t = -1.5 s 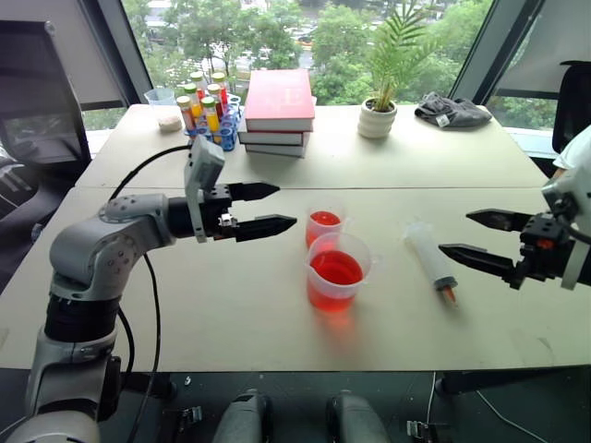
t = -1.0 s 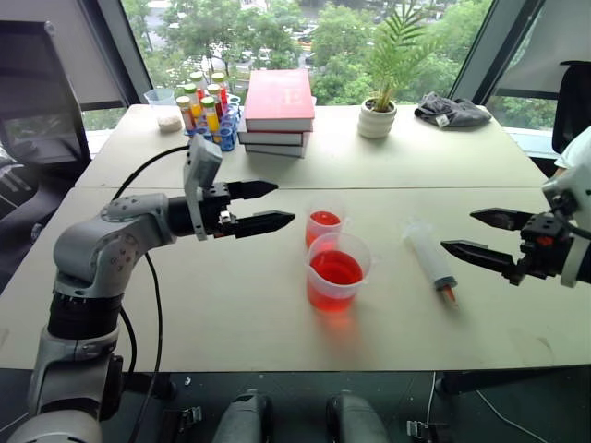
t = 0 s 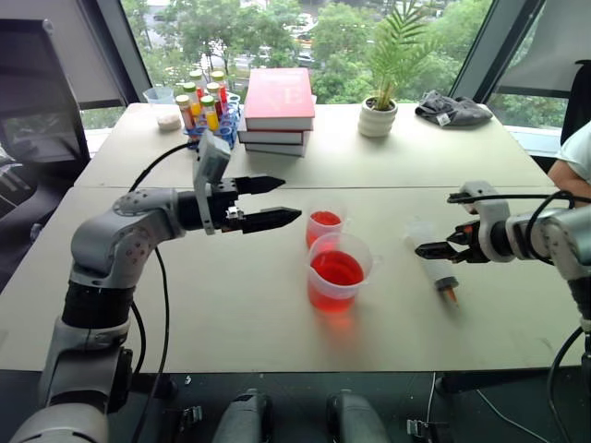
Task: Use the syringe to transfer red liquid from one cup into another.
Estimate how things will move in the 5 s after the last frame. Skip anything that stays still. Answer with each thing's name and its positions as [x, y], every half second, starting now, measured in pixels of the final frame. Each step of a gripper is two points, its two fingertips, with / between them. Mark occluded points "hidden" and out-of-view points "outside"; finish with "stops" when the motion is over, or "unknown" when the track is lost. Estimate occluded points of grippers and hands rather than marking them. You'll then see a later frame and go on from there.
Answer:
clear plastic syringe: [432, 259] [427, 228] [422, 196] [387, 180] [359, 213] [347, 227] [349, 228] [351, 227] [354, 223] [355, 220] [353, 205]
left gripper: [285, 182]/[302, 213] [286, 180]/[302, 212] [286, 179]/[303, 210] [305, 175]/[316, 210] [326, 175]/[330, 214] [352, 182]/[355, 222] [370, 188]/[372, 205] [370, 186]/[373, 192] [372, 179]/[375, 184] [373, 174]/[376, 178] [349, 145]/[356, 183]
right gripper: [446, 239]/[415, 251] [434, 210]/[406, 221] [422, 182]/[398, 192] [392, 163]/[365, 176] [367, 198]/[339, 208] [356, 211]/[328, 224] [358, 214]/[329, 225] [359, 215]/[330, 227] [361, 215]/[332, 227] [361, 216]/[332, 228] [360, 201]/[329, 212]

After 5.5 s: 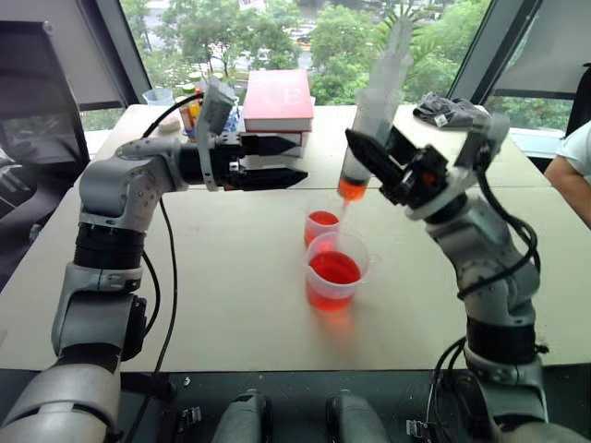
clear plastic syringe: [373, 118] [340, 155] [336, 162] [336, 165] [340, 164] [342, 157] [348, 139] [339, 150] [332, 162] [332, 166] [331, 171]
left gripper: [297, 144]/[307, 174] [303, 136]/[318, 165] [341, 96]/[357, 129] [354, 109]/[359, 116] [349, 114]/[352, 119] [342, 126]/[344, 131] [336, 142]/[339, 148] [318, 129]/[325, 144] [339, 115]/[351, 137] [342, 119]/[351, 134] [343, 126]/[346, 131]
right gripper: [380, 122]/[345, 129] [348, 150]/[321, 157] [344, 155]/[318, 164] [344, 158]/[318, 168] [347, 155]/[321, 165] [349, 147]/[322, 156] [356, 132]/[328, 140] [348, 141]/[319, 150] [341, 151]/[313, 162] [340, 154]/[313, 164] [340, 156]/[313, 167]

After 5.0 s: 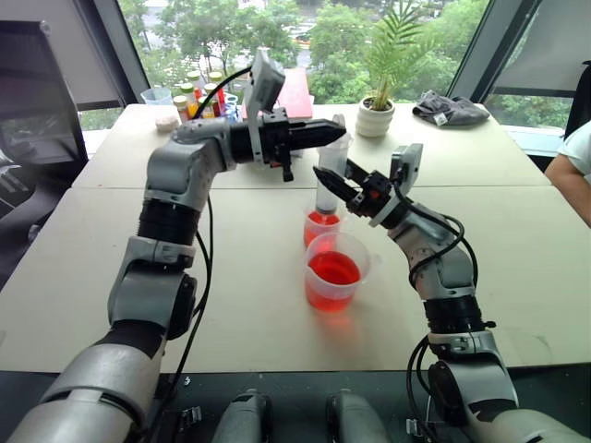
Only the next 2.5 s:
clear plastic syringe: [331, 171] [332, 170] [332, 162] [368, 196] [404, 230] [430, 258]
left gripper: [343, 126]/[346, 131] [338, 121]/[349, 135] [287, 93]/[307, 123] [285, 127]/[304, 156] [282, 161]/[300, 189] [276, 191]/[294, 219]
right gripper: [340, 156]/[313, 167] [341, 154]/[314, 165] [342, 146]/[314, 155] [374, 178]/[346, 186] [406, 210]/[379, 216] [446, 221]/[413, 229]

